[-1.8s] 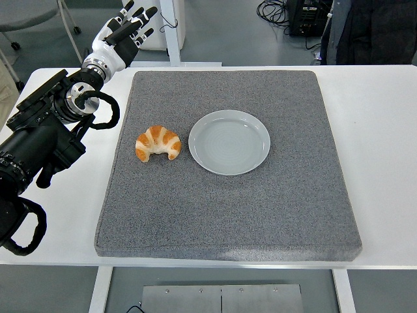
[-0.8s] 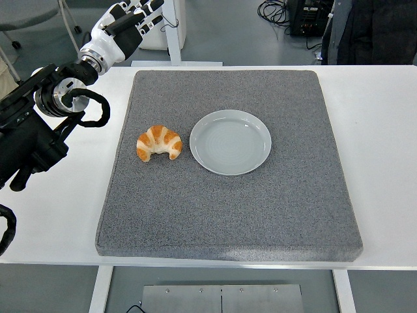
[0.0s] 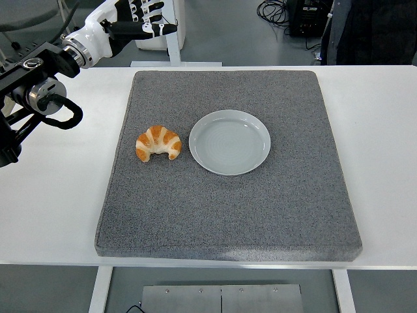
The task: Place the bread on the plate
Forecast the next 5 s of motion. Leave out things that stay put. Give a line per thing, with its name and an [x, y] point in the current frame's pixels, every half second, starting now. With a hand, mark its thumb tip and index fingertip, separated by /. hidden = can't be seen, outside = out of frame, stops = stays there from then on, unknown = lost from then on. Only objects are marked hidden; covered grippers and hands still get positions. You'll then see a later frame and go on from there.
croissant bread: [158, 143] [158, 143] [158, 143] [158, 143] [158, 143] [158, 143] [158, 142] [160, 138] [161, 113] [158, 60] [169, 23]
black and white robot hand: [176, 28]/[158, 0] [172, 68]/[167, 2] [153, 112]/[166, 47] [146, 141]/[169, 83] [150, 155]/[173, 103] [156, 157]/[178, 105] [161, 157]/[181, 110] [162, 154]/[178, 124] [163, 127]/[179, 104] [160, 75]/[178, 50] [171, 40]/[191, 12]

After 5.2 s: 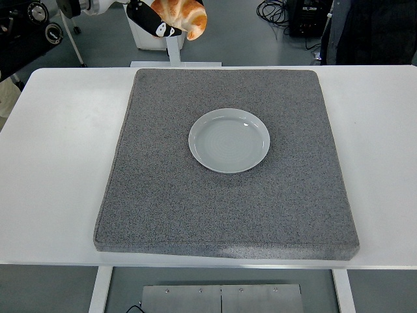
croissant bread: [179, 16] [236, 38] [251, 67] [238, 95] [235, 121] [229, 136] stops
black and white robot hand: [181, 33]/[203, 5] [234, 55]/[261, 27] [249, 81]/[275, 59] [236, 107]/[261, 87] [233, 131]/[255, 114] [228, 146]/[249, 129] [225, 150]/[245, 133] [225, 150]/[255, 124] [220, 137]/[258, 97] [211, 92]/[252, 49] [207, 35]/[243, 9]

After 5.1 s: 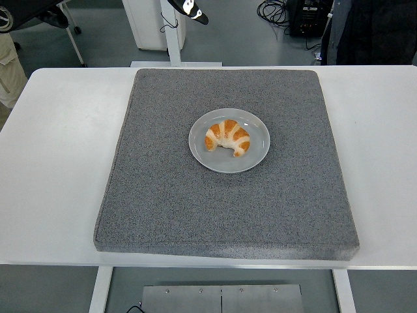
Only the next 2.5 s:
black and white robot hand: [207, 23]/[241, 0] outside [136, 0]/[116, 0] [121, 0]/[94, 0] [149, 21]/[125, 14] [171, 37]/[150, 24]

